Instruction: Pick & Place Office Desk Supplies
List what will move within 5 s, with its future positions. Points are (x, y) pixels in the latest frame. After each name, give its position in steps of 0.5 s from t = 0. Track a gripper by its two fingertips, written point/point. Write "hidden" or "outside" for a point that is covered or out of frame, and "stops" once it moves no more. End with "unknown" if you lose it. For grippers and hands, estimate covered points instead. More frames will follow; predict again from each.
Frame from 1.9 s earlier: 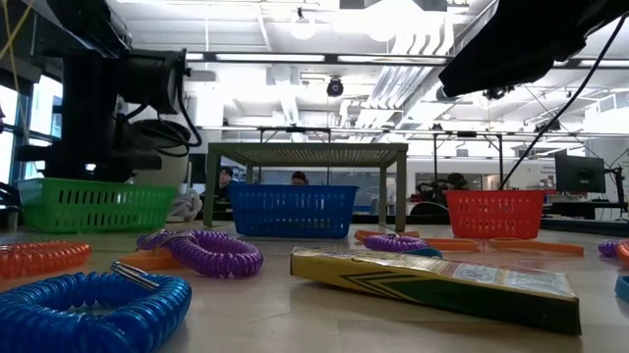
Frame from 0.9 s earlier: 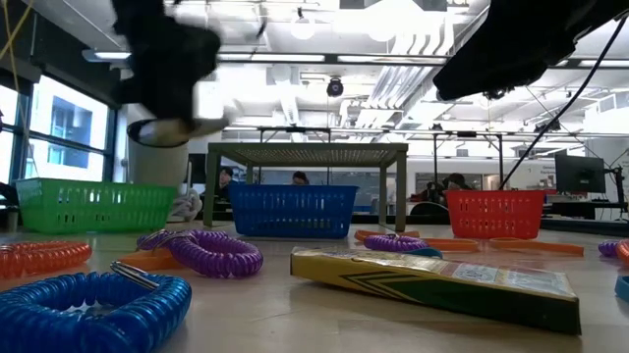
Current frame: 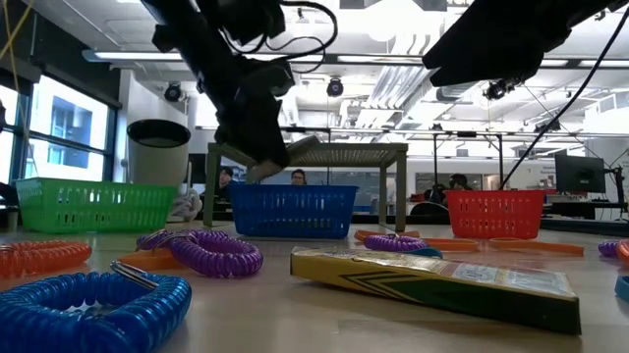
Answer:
robot's left gripper: (278, 168)/(285, 165) (288, 158)/(291, 157) (287, 158)/(291, 157) (285, 159)/(289, 158) (283, 170)/(288, 168) (287, 151)/(293, 147) (257, 141)/(259, 134) (244, 135)/(243, 124) (226, 125)/(218, 109) (238, 106)/(228, 85) (238, 107)/(228, 86)
robot's right gripper: (425, 66)/(432, 83) (424, 65)/(431, 82) (427, 64)/(433, 82) (420, 70)/(424, 85) (409, 50)/(411, 65) (410, 50)/(412, 65) (414, 49)/(413, 66) (422, 46)/(416, 70) (442, 45)/(426, 73) (469, 52)/(445, 83) (496, 40)/(464, 76)

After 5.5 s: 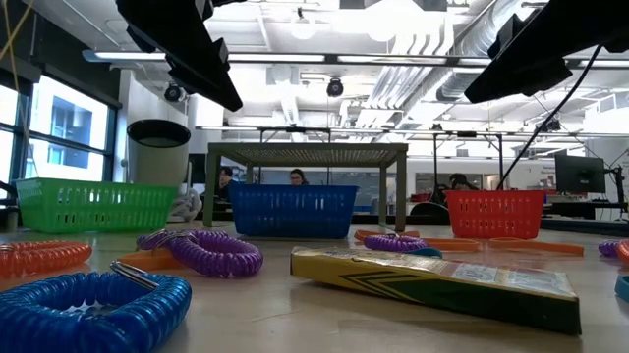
orange rubber wristband: (387, 236) (387, 236) (387, 236) (387, 236) (387, 236) (387, 236) (387, 236) (388, 236) (390, 237) (397, 228) (419, 202)
robot's left gripper: (238, 106)/(227, 86) (238, 107)/(228, 86) (245, 124)/(236, 105) (248, 125)/(241, 106) (251, 122)/(244, 103) stops
robot's right gripper: (504, 68)/(473, 97) (480, 93)/(452, 119) (420, 158)/(413, 158) (409, 183)/(411, 181) (385, 204)/(390, 194) (379, 222)/(384, 213) (381, 244)/(385, 233) (389, 250)/(390, 246) (397, 244)/(397, 244) (408, 221)/(408, 221) (410, 184)/(410, 184)

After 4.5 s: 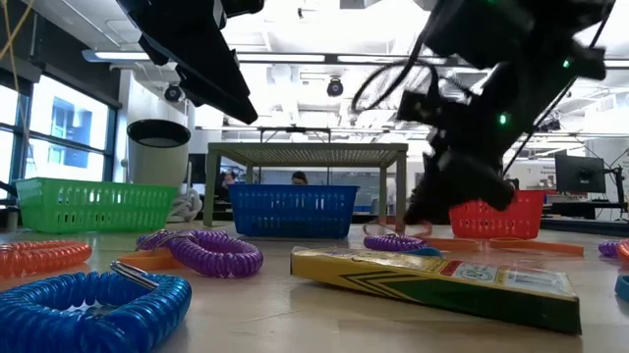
orange rubber wristband: (397, 228) (419, 202) (411, 183) (436, 149) (487, 127) (511, 147) (502, 174) (499, 183) (507, 186) (503, 190) hidden
robot's left gripper: (253, 119)/(246, 98) (253, 119)/(246, 98) (253, 119)/(245, 99) (253, 119)/(245, 99) (252, 120)/(244, 100) (252, 120)/(244, 100) (252, 120)/(243, 101) (249, 122)/(240, 102) (249, 122)/(240, 102) (250, 122)/(240, 103) (238, 132)/(226, 116)
robot's right gripper: (408, 221)/(408, 221) (410, 184)/(410, 184) (407, 168)/(407, 168) (421, 129)/(421, 129) (483, 108)/(483, 108) (506, 132)/(506, 132) (501, 155)/(501, 155) (501, 167)/(501, 167) (502, 173)/(502, 173) (499, 176)/(500, 175) (480, 164)/(493, 154)

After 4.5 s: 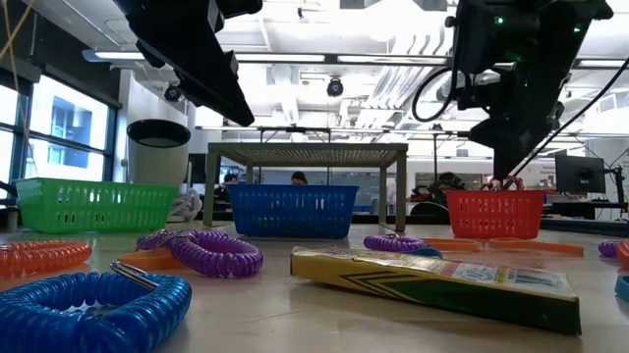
purple coil keychain: (181, 242) (181, 242) (181, 242) (181, 242) (180, 242) (179, 242) (178, 242) (177, 242) (174, 240) (144, 163) (115, 85)
robot's left gripper: (250, 122)/(240, 103) (238, 132)/(226, 116) (178, 172)/(150, 169) (192, 223)/(169, 232) (197, 225)/(179, 233) (184, 271)/(164, 288) (162, 287)/(146, 302) (143, 299)/(142, 300) (173, 245)/(173, 246) (162, 186)/(162, 187) (120, 85)/(120, 85)
robot's right gripper: (499, 176)/(500, 175) (480, 164)/(493, 154) (451, 74)/(462, 81) (460, 1)/(460, 18) (441, 28)/(444, 39) (440, 32)/(443, 46) (414, 36)/(408, 64) (403, 24)/(376, 64) (401, 17)/(373, 59) (401, 18)/(372, 59) outside/(378, 36)

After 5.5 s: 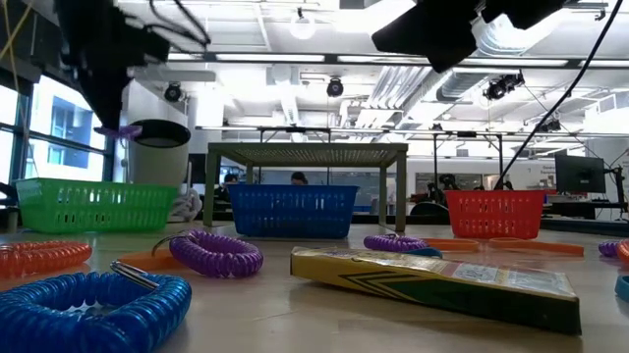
purple coil keychain: (118, 132) (109, 176) hidden hidden hidden hidden hidden hidden hidden hidden hidden
robot's left gripper: (113, 132)/(113, 132) (104, 171)/(104, 171) (100, 169)/(106, 172) (104, 147)/(110, 142) (78, 98)/(61, 80) (67, 125)/(39, 110) (106, 30)/(72, 2) (106, 118)/(74, 109) (89, 186)/(68, 190) (64, 213)/(38, 219) (60, 216)/(32, 218)
robot's right gripper: outside/(379, 42) outside/(375, 47) (409, 1)/(376, 49) (408, 4)/(375, 50) (409, 3)/(376, 51) (408, 4)/(376, 51) (408, 4)/(375, 51) (451, 3)/(409, 58) (460, 19)/(419, 72) (442, 27)/(408, 77) (442, 26)/(408, 77)

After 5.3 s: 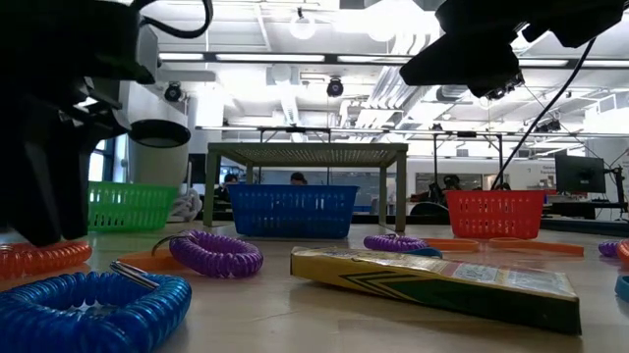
orange coil keychain: (38, 258) (37, 257) (35, 252) (44, 216) (76, 146) (117, 93) (117, 120) (109, 162) (107, 180) hidden hidden
robot's left gripper: (72, 237)/(47, 243) (60, 274)/(34, 285) (37, 289)/(34, 290) (48, 254)/(47, 255) (140, 115)/(139, 115) (153, 88)/(153, 88) (133, 130)/(133, 130) (114, 162)/(114, 162) (107, 170)/(111, 171) (110, 159)/(116, 159) (64, 120)/(70, 113)
robot's right gripper: (443, 25)/(409, 76) (443, 25)/(409, 76) (443, 24)/(409, 76) (445, 20)/(412, 77) (448, 18)/(417, 79) (476, 52)/(440, 107) (449, 81)/(424, 128) (442, 80)/(421, 129) (446, 80)/(422, 128) (437, 85)/(417, 130) (438, 85)/(415, 129)

